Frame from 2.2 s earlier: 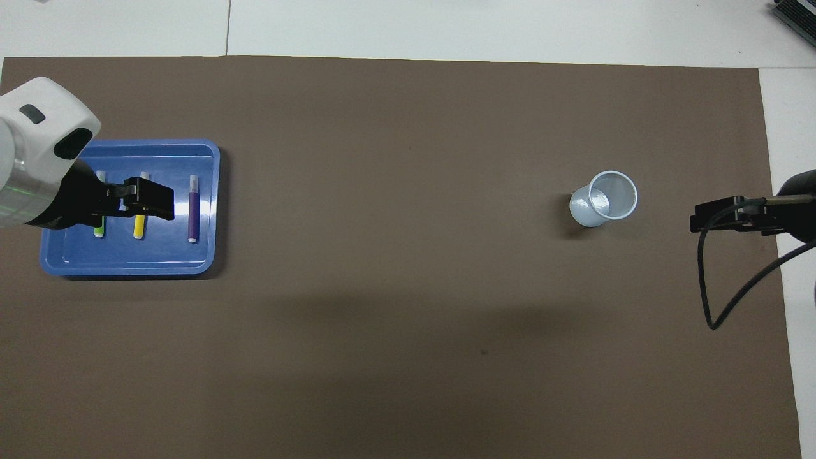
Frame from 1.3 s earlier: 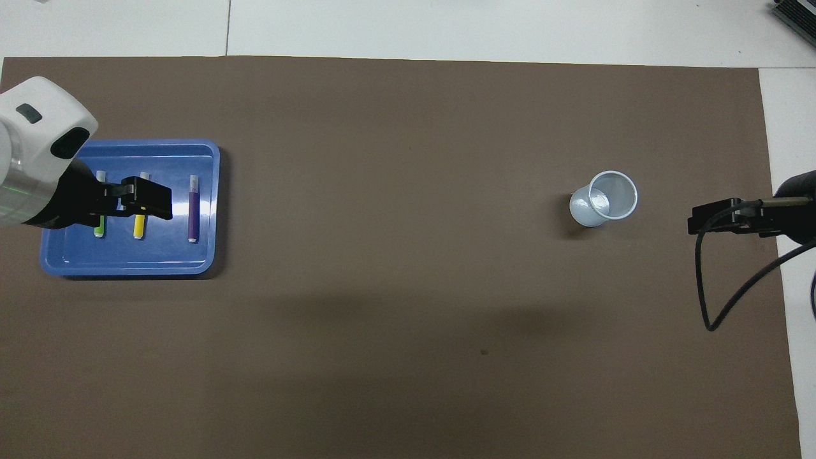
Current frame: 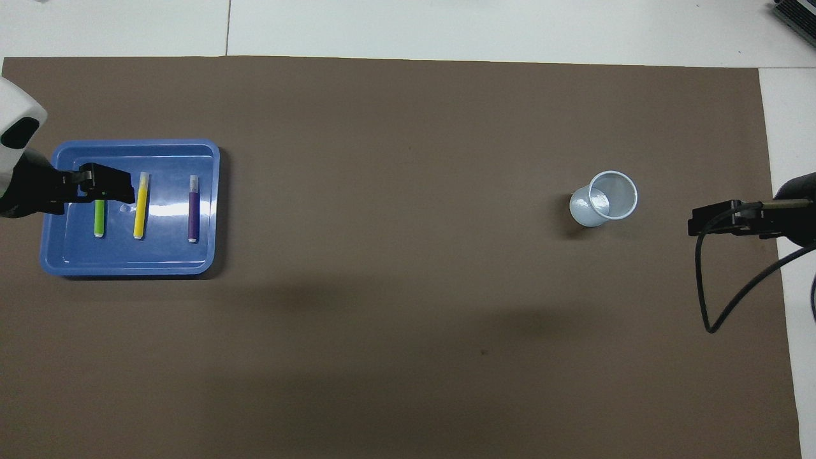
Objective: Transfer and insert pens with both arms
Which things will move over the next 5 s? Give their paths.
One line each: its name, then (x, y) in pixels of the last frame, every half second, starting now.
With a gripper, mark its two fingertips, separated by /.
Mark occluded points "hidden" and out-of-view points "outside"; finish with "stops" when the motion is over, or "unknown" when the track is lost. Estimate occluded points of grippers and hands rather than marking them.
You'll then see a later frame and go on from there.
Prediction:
purple pen: (194, 208) (194, 208) (194, 208) (194, 208) (194, 208) (194, 208) (194, 208) (192, 207) (183, 199) (182, 182) (220, 180)
robot's left gripper: (128, 194)/(60, 205) (144, 181)/(83, 192) (149, 168)/(94, 172) (174, 177)/(126, 181) (194, 187)/(148, 190) (200, 201)/(158, 203) (201, 204)/(175, 205) (197, 204)/(189, 205) (186, 195)/(177, 195) (184, 176)/(175, 179) (233, 171)/(226, 178)
robot's right gripper: (756, 232)/(692, 228) (756, 232)/(692, 228) (755, 234)/(691, 231) (755, 240)/(691, 236) (766, 239)/(701, 238) (765, 240)/(700, 242) (766, 250)/(701, 253) (766, 250)/(701, 253) (768, 251)/(703, 253) (769, 251)/(704, 253) (725, 249)/(673, 246)

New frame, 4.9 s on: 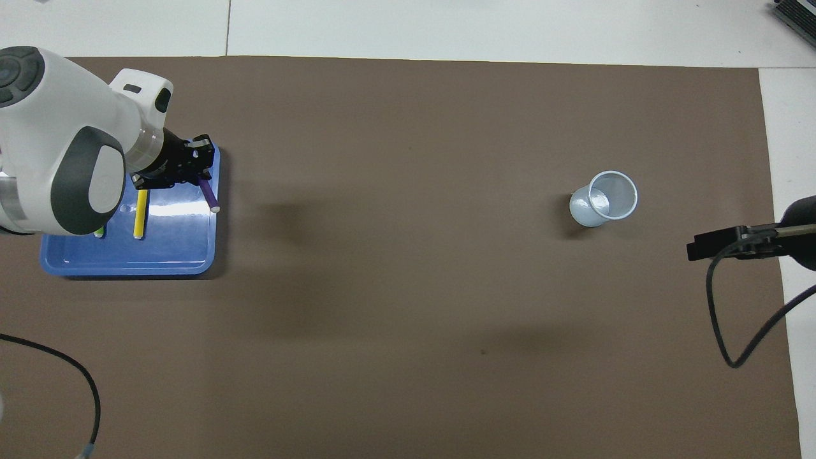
purple pen: (201, 180) (258, 176) (284, 165) (314, 169) (367, 179) (434, 195) (448, 198) (452, 191) (455, 183) stops
robot's left gripper: (220, 172)/(212, 178) (263, 168)/(257, 176) (281, 157)/(278, 167) (304, 161)/(304, 171) (369, 172)/(370, 182) (440, 194)/(440, 205) (440, 187)/(440, 198) (447, 181)/(447, 192) (450, 174)/(450, 185) stops
robot's right gripper: (736, 251)/(679, 249) (688, 244)/(644, 239) (625, 214)/(584, 209) (567, 184)/(534, 179) (526, 167)/(494, 165) (510, 169)/(480, 164) (522, 170)/(499, 166) (504, 179)/(484, 177) (493, 181)/(476, 180) (489, 175)/(476, 174) (487, 175)/(477, 175)

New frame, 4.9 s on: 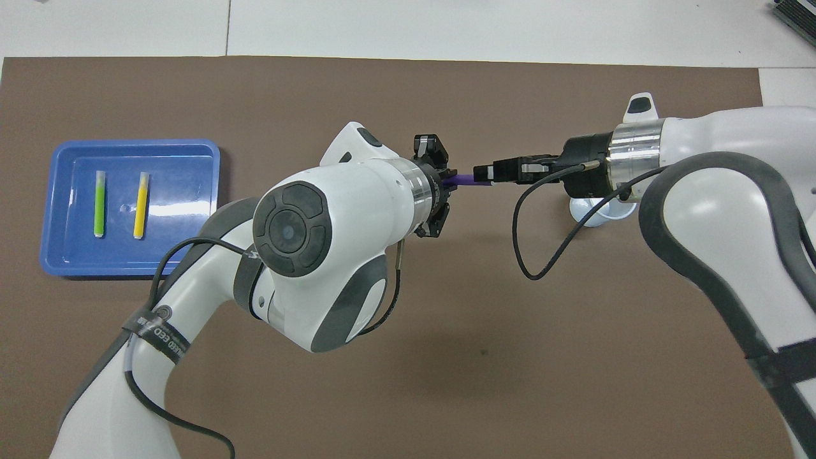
purple pen: (455, 180) (455, 177) (455, 177) (502, 172) (576, 179) (638, 184) (633, 187) (618, 194) (616, 202) stops
robot's left gripper: (450, 171)/(451, 182) (451, 168)/(452, 179) (451, 167)/(452, 178) (448, 150)/(449, 190) (409, 120)/(416, 181) (354, 116)/(350, 175) (279, 133)/(254, 182) (177, 144)/(137, 180) (127, 166)/(75, 180) (148, 174)/(99, 178) (151, 181)/(106, 182)
robot's right gripper: (487, 175)/(477, 174) (480, 177)/(470, 176) (477, 176)/(471, 176) (523, 170)/(515, 170) (613, 179)/(604, 182) (661, 184)/(651, 188) (649, 185)/(640, 188) (634, 192)/(625, 196) (662, 179)/(622, 195) (721, 183)/(670, 202) (765, 193)/(708, 213)

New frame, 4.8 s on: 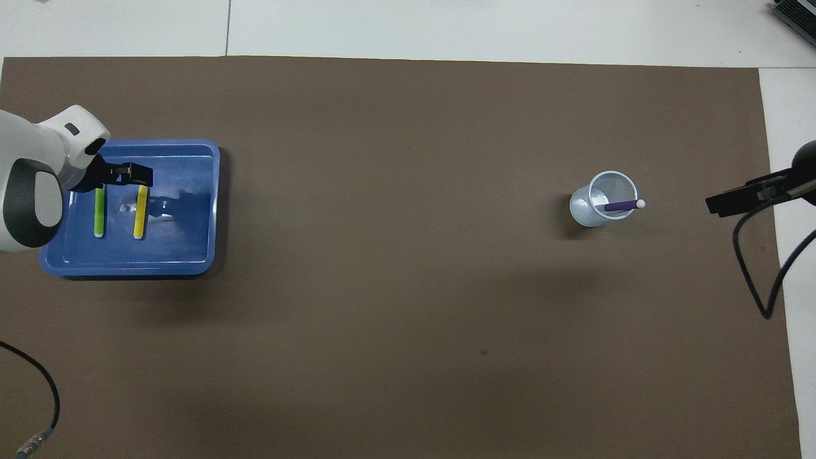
yellow pen: (141, 205) (141, 205) (142, 205) (144, 206) (145, 202) (158, 189) (187, 179) (244, 178) (347, 181) (419, 189) (458, 198)
robot's left gripper: (147, 179)/(100, 181) (161, 189)/(122, 190) (159, 193)/(135, 194) (155, 193)/(147, 193) (146, 186)/(138, 187) (158, 173)/(150, 175) (195, 162)/(188, 167) (277, 164)/(271, 171) (349, 172)/(346, 180) (409, 173)/(408, 183) (447, 189)/(445, 199)
robot's right gripper: (767, 186)/(710, 206) (755, 204)/(698, 220) (749, 215)/(694, 231) (749, 217)/(693, 233) (746, 221)/(692, 240) (732, 231)/(683, 246) (663, 219)/(623, 224) (574, 201)/(539, 189) (513, 201)/(483, 178) (487, 207)/(456, 185) (484, 206)/(456, 186)

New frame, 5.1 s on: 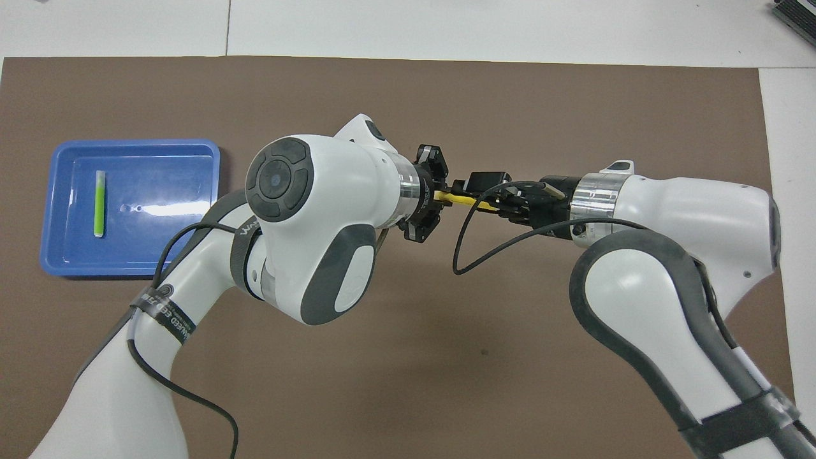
purple pen: hidden hidden hidden hidden hidden hidden (620, 205) (619, 204) (615, 192) stops
yellow pen: (464, 200) (467, 201) (468, 200) (469, 197) (471, 193) (480, 189) (560, 192) (625, 197) (627, 204) (622, 207) (619, 202)
robot's left gripper: (448, 188)/(447, 198) (452, 190)/(450, 200) (453, 190)/(452, 200) (454, 185)/(452, 195) (455, 185)/(453, 195) (449, 171)/(445, 202) (395, 155)/(391, 196) (330, 143)/(322, 183) (255, 154)/(232, 188) (190, 158)/(155, 186) (130, 159)/(79, 183)
robot's right gripper: (479, 204)/(457, 188) (481, 199)/(465, 189) (486, 197)/(473, 189) (483, 197)/(472, 190) (481, 196)/(475, 191) (496, 187)/(489, 184) (579, 189)/(569, 188) (645, 192)/(634, 194) (646, 203)/(635, 205) (638, 203)/(625, 204) (660, 193)/(613, 198)

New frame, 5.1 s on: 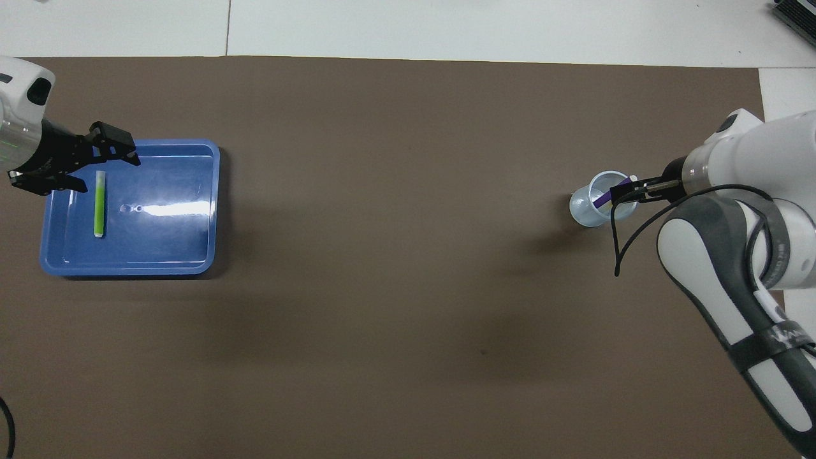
green pen: (99, 204) (99, 204) (99, 204) (99, 204) (99, 204) (102, 204) (106, 204) (106, 204) (123, 188) (153, 178) (181, 171)
robot's left gripper: (119, 160)/(67, 181) (97, 167)/(40, 174) (108, 174)/(57, 177) (107, 181)/(58, 182) (118, 198)/(76, 199) (115, 198)/(87, 199) (109, 197)/(101, 198) (106, 195)/(98, 196) (119, 180)/(111, 181) (154, 167)/(146, 170) (210, 160)/(204, 166)
robot's right gripper: (670, 188)/(620, 194) (731, 193)/(672, 201) (752, 218)/(688, 227) (746, 220)/(683, 229) (742, 233)/(680, 243) (744, 234)/(683, 243) (741, 235)/(681, 243) (747, 235)/(687, 242) (740, 230)/(682, 235) (708, 226)/(656, 226) (643, 209)/(602, 196)

